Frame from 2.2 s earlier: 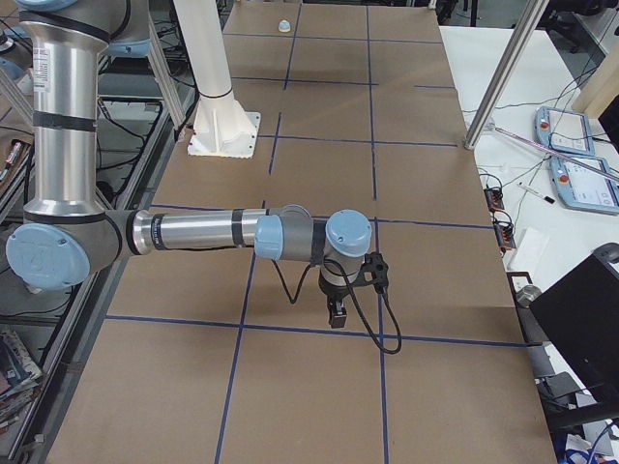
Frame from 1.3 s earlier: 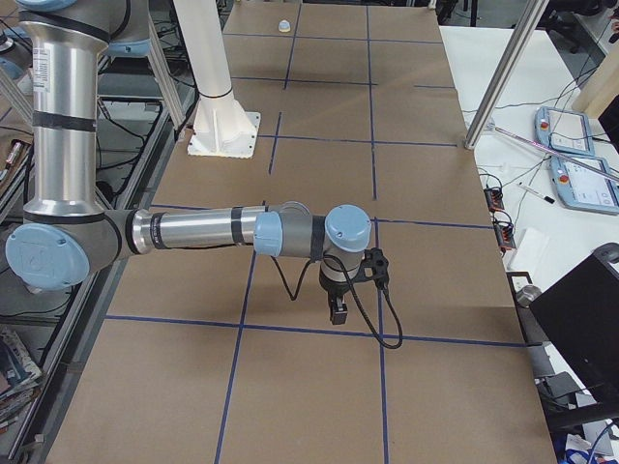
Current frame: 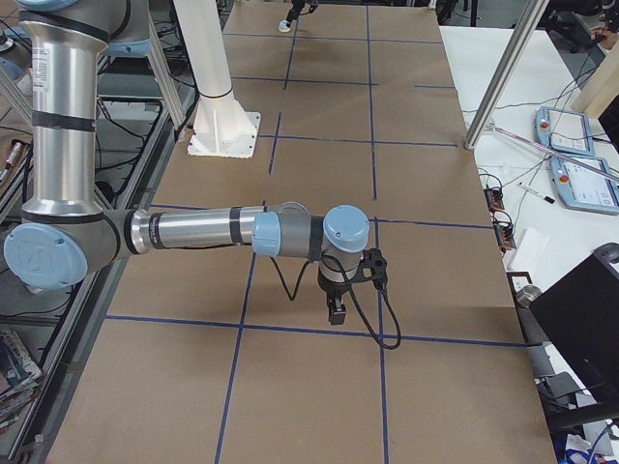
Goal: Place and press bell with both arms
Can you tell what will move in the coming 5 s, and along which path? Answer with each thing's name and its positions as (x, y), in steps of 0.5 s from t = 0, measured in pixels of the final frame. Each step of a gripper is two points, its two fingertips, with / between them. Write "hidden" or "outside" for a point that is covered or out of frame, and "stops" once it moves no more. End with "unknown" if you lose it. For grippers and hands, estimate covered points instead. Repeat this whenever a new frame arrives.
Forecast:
small white and blue bell: (284, 26) (284, 26) (284, 26) (284, 26) (284, 26) (290, 28) (305, 29) (325, 30) (341, 43) (351, 80) (361, 116)
robot's left gripper: (289, 26)/(282, 33) (285, 28)/(278, 34) (283, 28)/(276, 35) (282, 29)/(275, 35) (281, 32)/(276, 36) (286, 33)/(281, 37) (304, 29)/(299, 34) (325, 33)/(322, 38) (345, 46)/(343, 51) (348, 78)/(348, 85) (357, 118)/(359, 127)

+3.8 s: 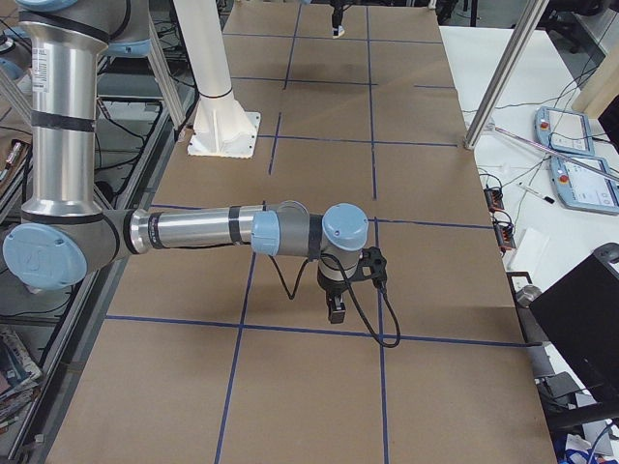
small white and blue bell: (338, 31) (348, 68) (358, 104) (364, 130) (362, 136) (364, 139) (365, 139) (365, 139) hidden hidden hidden
robot's left gripper: (339, 41)/(337, 46) (348, 65)/(347, 71) (354, 106)/(356, 114) (358, 133)/(361, 142) (356, 136)/(359, 145) (356, 132)/(360, 144) (363, 121)/(367, 134) (364, 83)/(364, 95) (360, 40)/(357, 50) (355, 8)/(351, 17) outside/(337, 5)
robot's right gripper: (327, 284)/(333, 317) (328, 284)/(333, 317) (328, 284)/(333, 318) (328, 285)/(333, 318) (329, 285)/(333, 318) (329, 285)/(333, 318) (330, 282)/(335, 316) (341, 262)/(347, 293) (353, 214)/(362, 241) (357, 162)/(362, 185) (354, 131)/(355, 150)

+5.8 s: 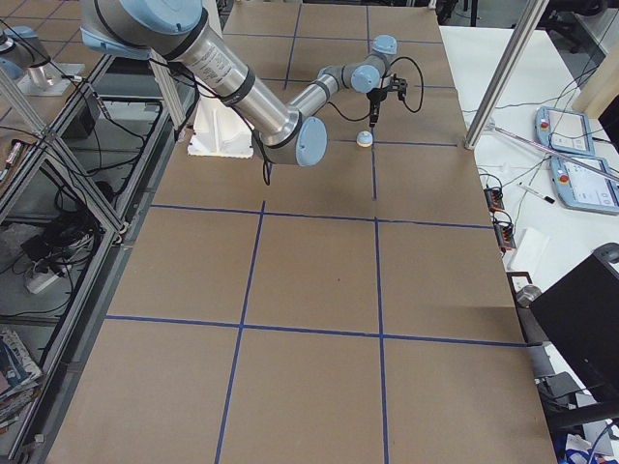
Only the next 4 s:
robot's right gripper: (371, 117)/(371, 128) (367, 132)/(367, 132) (364, 136)/(364, 136) (367, 129)/(367, 129) (375, 126)/(375, 128) (392, 147)/(395, 164) (388, 203)/(399, 225) (339, 256)/(346, 286) (313, 279)/(314, 312)

